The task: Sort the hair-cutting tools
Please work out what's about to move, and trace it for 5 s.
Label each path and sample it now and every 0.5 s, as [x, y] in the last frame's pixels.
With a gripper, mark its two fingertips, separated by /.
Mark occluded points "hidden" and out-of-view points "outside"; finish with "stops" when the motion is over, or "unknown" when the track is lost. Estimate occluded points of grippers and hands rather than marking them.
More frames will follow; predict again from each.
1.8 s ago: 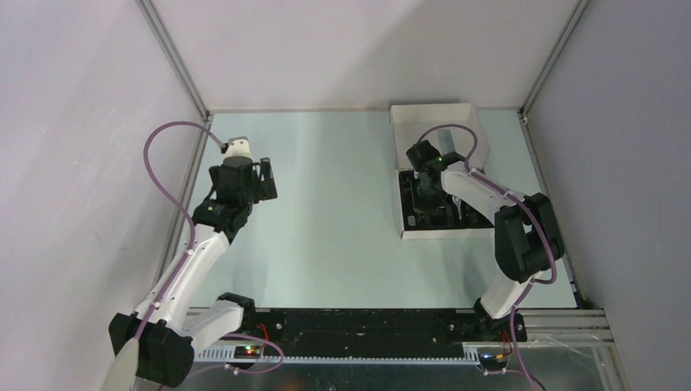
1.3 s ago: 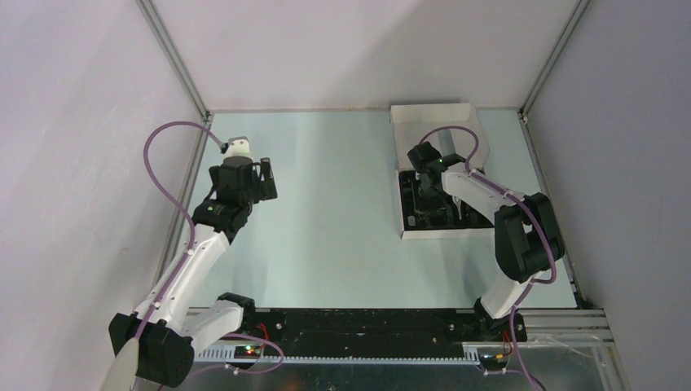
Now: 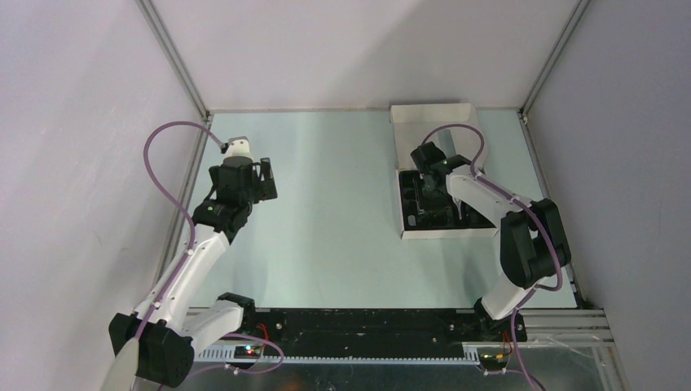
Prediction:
white hair clipper kit box: [444, 171] [444, 171] [444, 171] [444, 171] [440, 171] [415, 169] [389, 166] [381, 166] stops
robot's left gripper: [234, 188]/[267, 183] [234, 188]/[267, 183] [234, 188]/[267, 183] [234, 188]/[267, 183] [234, 188]/[267, 182] [237, 189]/[269, 184] [252, 192]/[283, 186] [290, 180]/[315, 171] [322, 196]/[344, 187] [322, 209]/[344, 199] [321, 137]/[340, 124]
robot's right gripper: [425, 214]/[433, 214] [424, 216]/[433, 215] [423, 214]/[436, 212] [460, 182]/[485, 189] [487, 183]/[499, 192] [457, 182]/[461, 184] [419, 191]/[421, 193] [426, 173]/[437, 183] [431, 169]/[444, 182] [430, 156]/[445, 173] [427, 138]/[439, 156]

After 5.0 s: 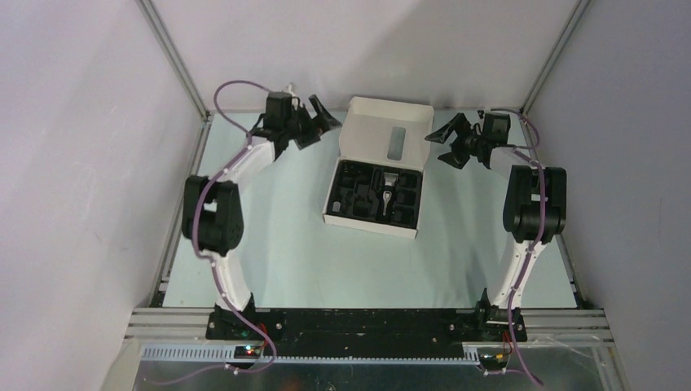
white hair clipper kit box: [380, 167] [380, 167] [381, 161] [381, 162] [374, 174] [372, 184] [371, 188] [371, 188] [371, 188] [371, 189] [369, 195]
robot's left gripper: [320, 138]/[340, 125] [341, 129]/[355, 113] [347, 130]/[359, 114] [343, 131]/[357, 119] [334, 152]/[349, 144] [316, 178]/[333, 173] [286, 205]/[305, 199] [281, 206]/[302, 190] [292, 165]/[313, 150] [304, 174]/[326, 161] [304, 183]/[326, 170]
robot's right gripper: [428, 138]/[439, 156] [425, 128]/[435, 146] [411, 130]/[422, 147] [410, 130]/[425, 140] [404, 152]/[424, 152] [399, 193]/[420, 183] [405, 213]/[429, 203] [445, 202]/[469, 213] [437, 174]/[461, 185] [424, 178]/[449, 186] [422, 182]/[448, 190]

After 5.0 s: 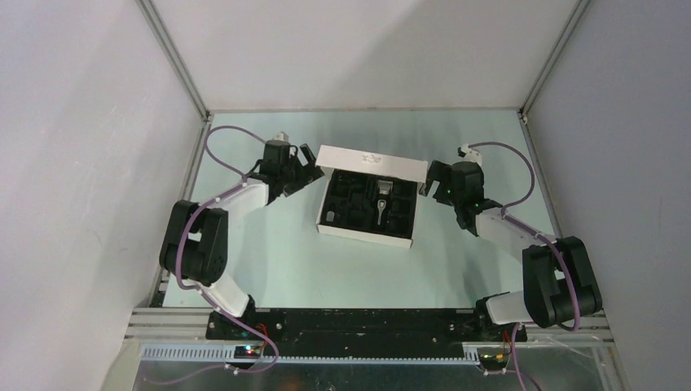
robot's left gripper: [304, 185]/[326, 172] [287, 209]/[310, 194] [274, 214]/[295, 198] [299, 196]/[318, 180] [318, 187]/[334, 169] [326, 164]/[340, 146] [305, 180]/[323, 166] [308, 201]/[331, 192] [309, 214]/[331, 206] [315, 216]/[331, 209] [318, 218]/[334, 210]
robot's right gripper: [422, 183]/[448, 191] [436, 195]/[463, 205] [435, 205]/[459, 217] [413, 199]/[430, 214] [401, 183]/[415, 199] [400, 163]/[414, 179] [411, 172]/[428, 182] [402, 202]/[419, 206] [401, 209]/[415, 212] [402, 214]/[413, 219] [403, 218]/[410, 223]

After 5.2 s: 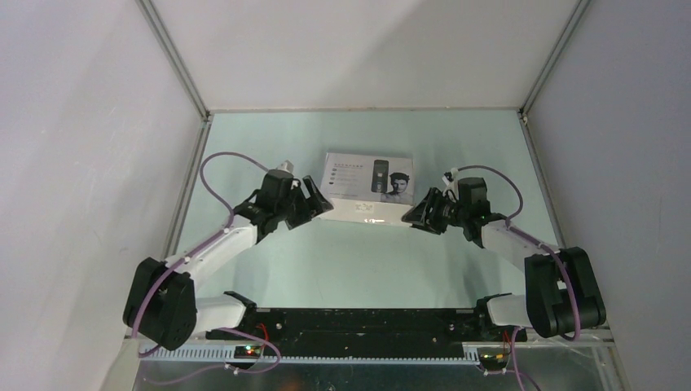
robot's left gripper: [310, 217]/[331, 206] [315, 214]/[333, 204] [321, 215]/[329, 210] [323, 224]/[332, 219] [307, 218]/[327, 210] [304, 186]/[328, 184] [314, 182]/[337, 182] [316, 190]/[339, 190] [315, 194]/[339, 193] [315, 205]/[337, 201] [321, 215]/[335, 212]
robot's right gripper: [403, 218]/[411, 223] [403, 218]/[411, 223] [403, 220]/[409, 224] [404, 225]/[409, 228] [406, 224]/[420, 229] [409, 206]/[428, 205] [402, 204]/[419, 201] [403, 208]/[417, 205] [410, 207]/[418, 209] [412, 208]/[419, 212] [412, 213]/[419, 218]

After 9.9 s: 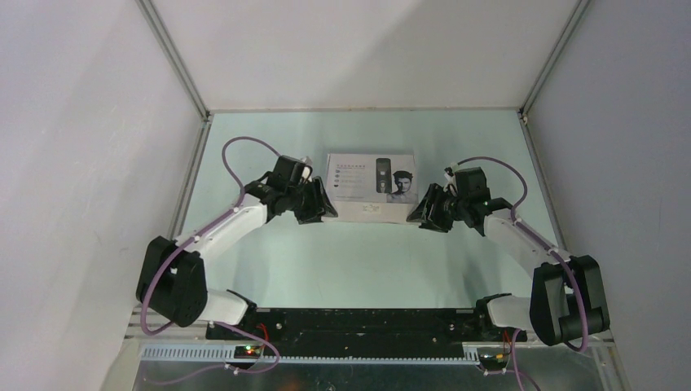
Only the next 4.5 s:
robot's left gripper: [324, 219]/[337, 214] [322, 223]/[335, 218] [323, 223]/[336, 218] [322, 223]/[335, 219] [323, 225]/[336, 220] [324, 228]/[335, 223] [318, 233]/[329, 228] [316, 231]/[328, 226] [310, 218]/[327, 212] [308, 226]/[320, 221]
robot's right gripper: [408, 219]/[418, 224] [408, 219]/[418, 224] [408, 219]/[418, 224] [408, 219]/[418, 224] [409, 219]/[419, 225] [409, 224]/[418, 228] [408, 226]/[414, 228] [413, 234]/[419, 237] [416, 221]/[426, 224] [419, 229]/[424, 231]

